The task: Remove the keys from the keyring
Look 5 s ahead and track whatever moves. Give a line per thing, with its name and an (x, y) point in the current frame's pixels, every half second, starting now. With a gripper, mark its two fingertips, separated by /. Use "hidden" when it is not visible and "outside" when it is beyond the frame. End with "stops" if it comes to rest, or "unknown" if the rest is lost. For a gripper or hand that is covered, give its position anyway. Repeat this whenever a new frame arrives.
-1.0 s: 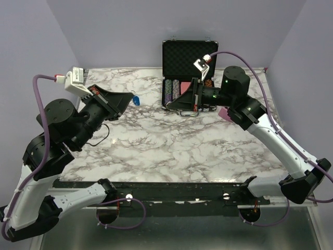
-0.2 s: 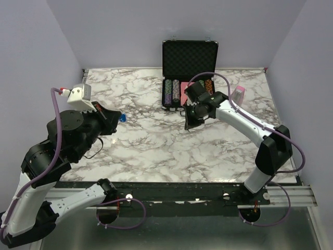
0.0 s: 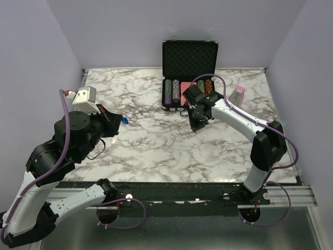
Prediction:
blue key tag with keyring: (125, 120) (125, 122) (129, 120) (135, 121) (140, 133) (139, 144) stops
small silver key: (196, 132) (207, 139) stops
robot's left gripper: (122, 115)/(122, 115) (123, 116)/(123, 116) (120, 108)/(120, 108) (136, 119)/(136, 119) (136, 121)/(143, 119) (127, 121)/(143, 118) (122, 124)/(138, 123) (113, 133)/(129, 133) (111, 137)/(127, 136) stops
robot's right gripper: (194, 130)/(194, 130) (191, 132)/(202, 130) (190, 128)/(207, 125) (191, 128)/(209, 127) (193, 133)/(210, 132) (189, 128)/(207, 128) (188, 108)/(205, 109) (197, 110)/(208, 115) (212, 126)/(224, 134) (223, 134)/(235, 144) (226, 136)/(237, 146)

